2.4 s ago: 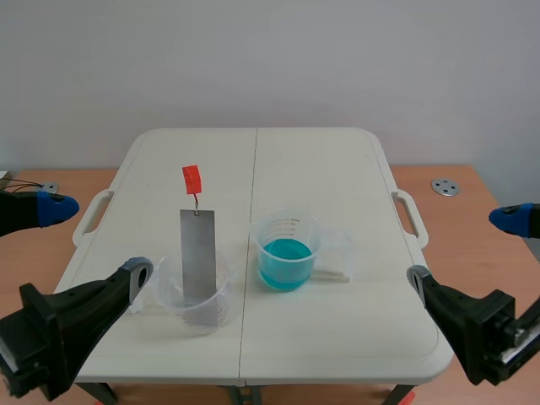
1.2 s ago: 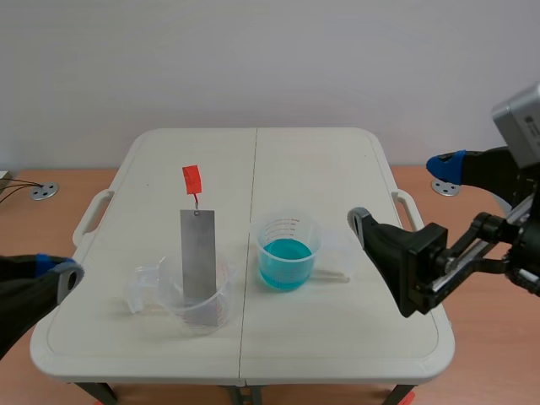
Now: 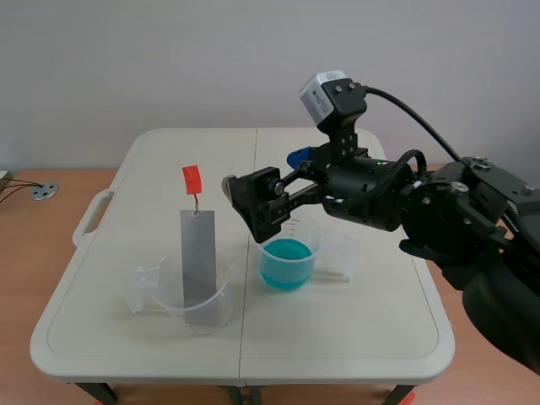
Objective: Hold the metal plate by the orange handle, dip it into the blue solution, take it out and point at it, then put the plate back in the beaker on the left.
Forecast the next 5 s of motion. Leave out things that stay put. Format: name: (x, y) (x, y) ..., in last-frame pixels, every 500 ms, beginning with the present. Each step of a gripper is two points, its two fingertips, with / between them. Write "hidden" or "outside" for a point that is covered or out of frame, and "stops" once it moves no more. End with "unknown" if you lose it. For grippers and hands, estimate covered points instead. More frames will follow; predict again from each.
metal plate with orange handle: (198, 256) (198, 256) (198, 256) (196, 257) (193, 257) (190, 257) (181, 258) (166, 228) (156, 165) (227, 137) (283, 115)
robot's right gripper: (231, 184)/(289, 163) (172, 183)/(230, 163) (154, 179)/(212, 171) (133, 185)/(192, 177) (151, 183)/(180, 179) (163, 181)/(169, 181) (153, 185)/(154, 185) (134, 156)/(136, 156) (110, 64)/(112, 63) (225, 19)/(227, 18) (264, 16)/(265, 15)

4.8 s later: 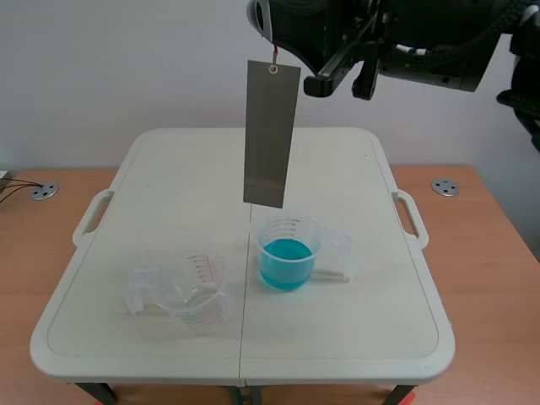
metal plate with orange handle: (269, 120) (286, 123) (288, 129) (287, 129) (286, 129) (286, 129) (286, 130) (296, 145) (295, 171) (292, 196) (291, 219)
robot's left gripper: outside (46, 251)/(46, 251) (189, 214)/(189, 214) (237, 222)/(237, 222) (238, 195)/(238, 195) (238, 198)/(238, 198) (114, 225)/(114, 225) outside outside outside outside
robot's right gripper: (259, 11)/(260, 10) (274, 36)/(275, 36) (274, 37)/(275, 36) (274, 37)/(275, 36) (274, 37)/(275, 36) (274, 37)/(275, 36) (274, 37)/(275, 36) (284, 61)/(285, 60) (287, 89)/(288, 89) (273, 144)/(274, 143) (273, 175)/(273, 174)

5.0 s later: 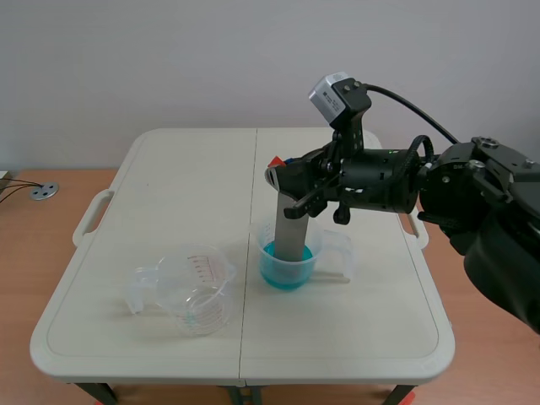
metal plate with orange handle: (291, 219) (293, 222) (292, 222) (292, 221) (292, 221) (293, 213) (289, 194) (287, 170) (286, 156) (283, 146) (282, 139)
robot's left gripper: outside outside outside outside outside outside outside outside outside (114, 243)/(114, 243) (205, 213)/(205, 213)
robot's right gripper: (273, 175)/(273, 174) (274, 178)/(275, 178) (274, 178)/(275, 178) (274, 178)/(275, 178) (274, 177)/(275, 177) (273, 174)/(273, 174) (263, 133)/(263, 133) (256, 99)/(257, 98) (257, 60)/(258, 60) (254, 53)/(255, 52) (254, 53)/(255, 53)

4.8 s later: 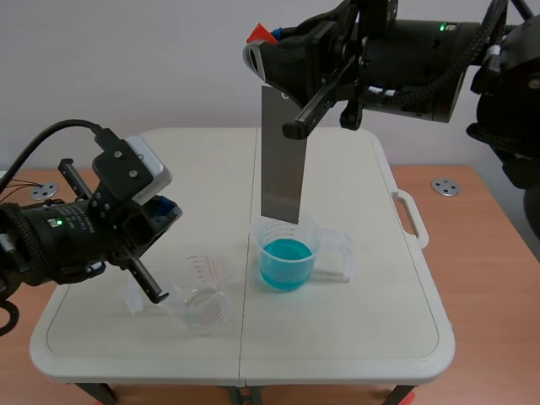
metal plate with orange handle: (282, 139) (283, 138) (284, 136) (282, 135) (281, 133) (279, 106) (226, 121) (174, 148) (144, 164) (133, 164) (140, 182)
robot's left gripper: (176, 212)/(176, 212) (223, 225)/(223, 225) (228, 220)/(228, 220) (216, 213)/(216, 213) (49, 224)/(49, 224) outside outside outside outside outside outside
robot's right gripper: (254, 53)/(255, 53) (254, 53)/(255, 53) (254, 53)/(255, 53) (254, 53)/(255, 53) (253, 50)/(254, 49) (247, 9)/(248, 8) (189, 11)/(190, 10) (122, 53)/(123, 52) (82, 81)/(83, 80) (55, 89)/(56, 88) (54, 88)/(55, 87)

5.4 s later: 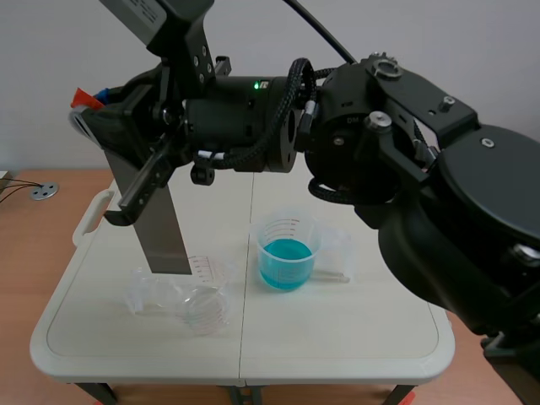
metal plate with orange handle: (145, 196) (159, 224) (173, 252) (186, 266) (187, 272) (188, 269) (199, 260) stops
robot's left gripper: outside outside outside outside outside outside outside outside outside outside outside/(71, 346)
robot's right gripper: (86, 119)/(87, 118) (112, 165)/(112, 165) (131, 193)/(132, 192) (146, 214)/(147, 213) (144, 229)/(145, 228) (138, 229)/(151, 219) (137, 219)/(192, 185) (191, 195)/(245, 163) (250, 185)/(302, 140) (328, 189)/(382, 146) (351, 236)/(406, 193)

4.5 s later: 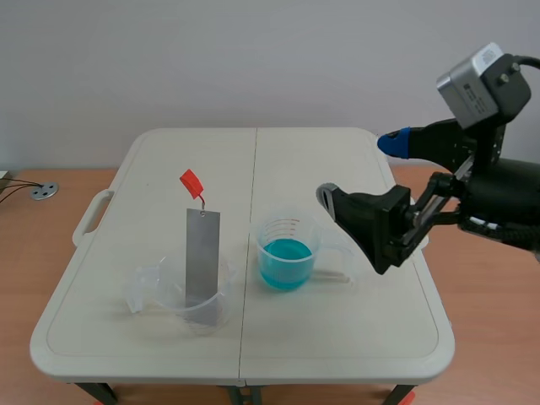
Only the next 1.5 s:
robot's left gripper: outside outside/(71, 346) (51, 243)/(126, 309) (51, 244)/(125, 310)
robot's right gripper: (328, 189)/(382, 146) (351, 236)/(406, 193) stops

